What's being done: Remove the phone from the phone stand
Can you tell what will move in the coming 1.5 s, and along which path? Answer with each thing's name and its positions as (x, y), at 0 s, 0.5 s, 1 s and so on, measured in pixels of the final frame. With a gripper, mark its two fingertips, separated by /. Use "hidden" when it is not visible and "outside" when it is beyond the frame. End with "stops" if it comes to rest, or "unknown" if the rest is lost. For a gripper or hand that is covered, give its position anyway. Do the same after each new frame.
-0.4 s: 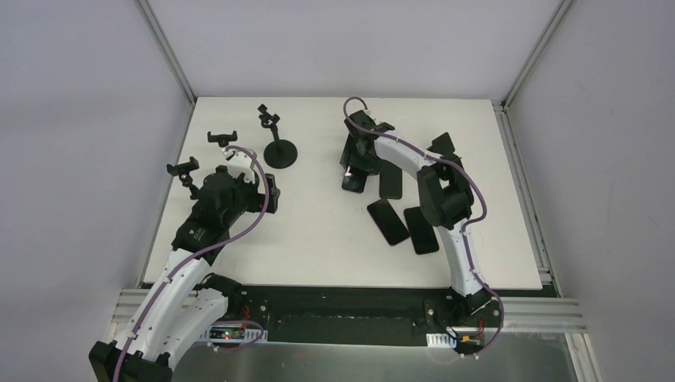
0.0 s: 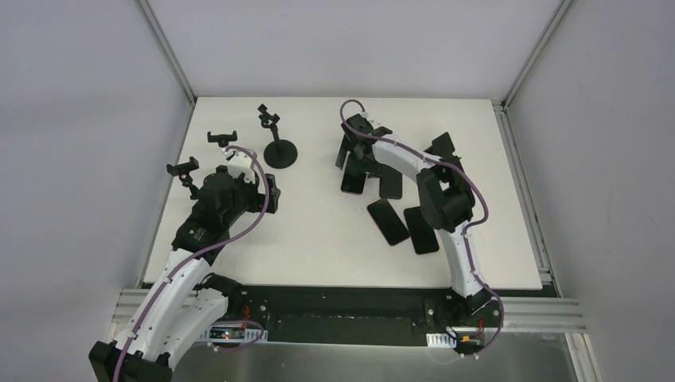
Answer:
robot's left gripper: (249, 183)/(280, 189) (249, 192)/(279, 198) (248, 197)/(279, 197) (243, 193)/(275, 192)
robot's right gripper: (344, 168)/(369, 175) (344, 169)/(371, 175) (351, 159)/(375, 172) (390, 162)/(418, 171)

